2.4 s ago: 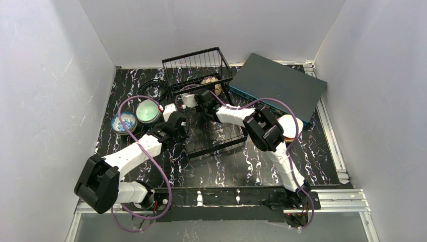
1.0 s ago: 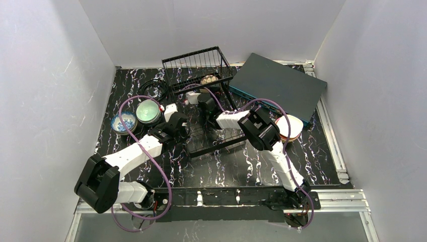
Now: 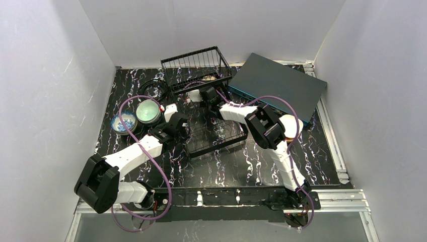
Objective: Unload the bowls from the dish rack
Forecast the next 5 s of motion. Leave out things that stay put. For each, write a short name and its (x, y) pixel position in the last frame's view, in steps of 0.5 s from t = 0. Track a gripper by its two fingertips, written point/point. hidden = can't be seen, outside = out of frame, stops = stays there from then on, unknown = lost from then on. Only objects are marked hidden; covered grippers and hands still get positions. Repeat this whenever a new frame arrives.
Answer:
robot's right gripper: (216, 95)/(217, 80) (216, 96)/(215, 84) (217, 103)/(217, 91) (215, 103)/(216, 88) (203, 105)/(203, 89) (201, 103)/(202, 87) (203, 103)/(204, 88) (206, 105)/(207, 92) (206, 104)/(206, 93) (206, 105)/(206, 94) (207, 106)/(208, 91)

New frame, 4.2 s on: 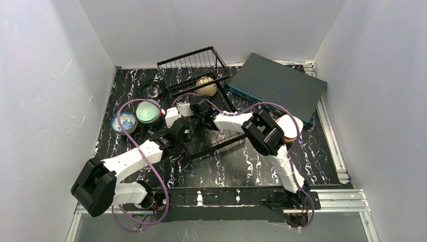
robot's right gripper: (206, 104)/(206, 94) (207, 106)/(207, 93) (208, 108)/(209, 93) (210, 104)/(211, 91) (209, 103)/(210, 91) (210, 102)/(211, 88) (213, 99)/(214, 86) (215, 99)/(216, 84) (214, 96)/(215, 81) (217, 91)/(218, 78) (212, 96)/(213, 80)

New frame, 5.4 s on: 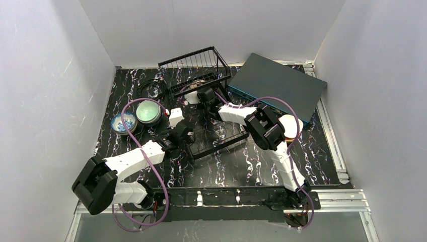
tan bowl with white interior: (202, 87) (200, 90) (197, 92) (198, 94) (198, 94) (198, 94) (199, 94) (200, 93) (206, 93) (212, 93) (213, 93)
robot's left gripper: (186, 137)/(186, 137) (186, 138)/(186, 138) (182, 142)/(182, 142) (178, 143)/(189, 143) (180, 152)/(186, 151) (184, 152)/(184, 152) stops
robot's right gripper: (212, 97)/(213, 81) (211, 105)/(211, 90) (208, 108)/(207, 93) (209, 107)/(209, 91) (207, 113)/(205, 97) (198, 111)/(196, 95) (197, 108)/(196, 92) (197, 105)/(196, 90) (198, 103)/(199, 88) (203, 99)/(206, 86) (206, 103)/(209, 88)

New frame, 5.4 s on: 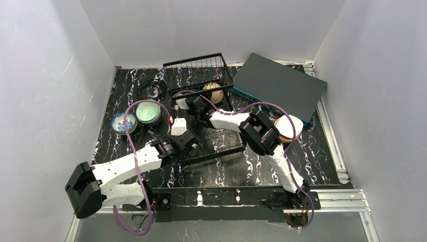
tan bowl with white interior: (213, 93) (216, 95) (219, 102) (222, 109) (225, 118) (227, 122) (229, 126) (228, 129) (229, 127) (230, 126) (230, 124)
robot's left gripper: (182, 152)/(182, 152) (183, 150)/(183, 150) (184, 151)/(184, 151) (184, 151)/(184, 151) (184, 151)/(184, 151) (189, 151)/(193, 151) (182, 142)/(200, 143) (157, 129)/(179, 130) (144, 130)/(166, 129) (141, 130)/(163, 128) (140, 130)/(162, 128)
robot's right gripper: (206, 104)/(209, 90) (209, 105)/(212, 92) (214, 112)/(218, 100) (216, 121)/(220, 109) (219, 132)/(224, 120) (222, 137)/(234, 121) (212, 131)/(227, 118) (211, 130)/(225, 119) (219, 130)/(232, 120) (219, 130)/(233, 119) (215, 125)/(228, 115)

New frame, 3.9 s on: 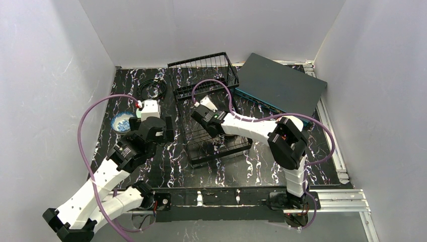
robot's left gripper: (145, 130)/(168, 129) (141, 130)/(163, 128) (140, 130)/(162, 128) (139, 130)/(161, 128) (138, 130)/(161, 128) (138, 130)/(161, 128) (138, 130)/(161, 128) (139, 131)/(161, 128) (140, 130)/(162, 128) (146, 131)/(167, 129) (163, 131)/(182, 130)

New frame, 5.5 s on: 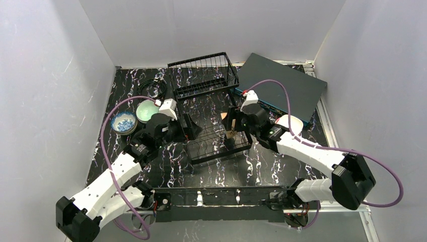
tan bowl with white interior: (229, 125) (222, 124) (213, 122) (207, 123) (200, 127) (194, 131) (178, 130) (151, 121) (130, 115) (124, 114) (124, 115)
robot's left gripper: (184, 129)/(201, 129) (192, 128)/(207, 126) (196, 128)/(207, 125) (200, 126)/(205, 124) (203, 125)/(204, 124) (186, 132)/(186, 132) (167, 133)/(167, 133) (140, 129)/(140, 129) (123, 127)/(124, 127) (117, 127)/(117, 126) (117, 127)/(117, 126)
robot's right gripper: (223, 120)/(237, 119) (221, 119)/(232, 120) (215, 115)/(223, 117) (215, 115)/(220, 117) (216, 115)/(220, 117) (219, 118)/(227, 118) (233, 117)/(249, 115) (248, 124)/(267, 119) (254, 123)/(274, 118) stops

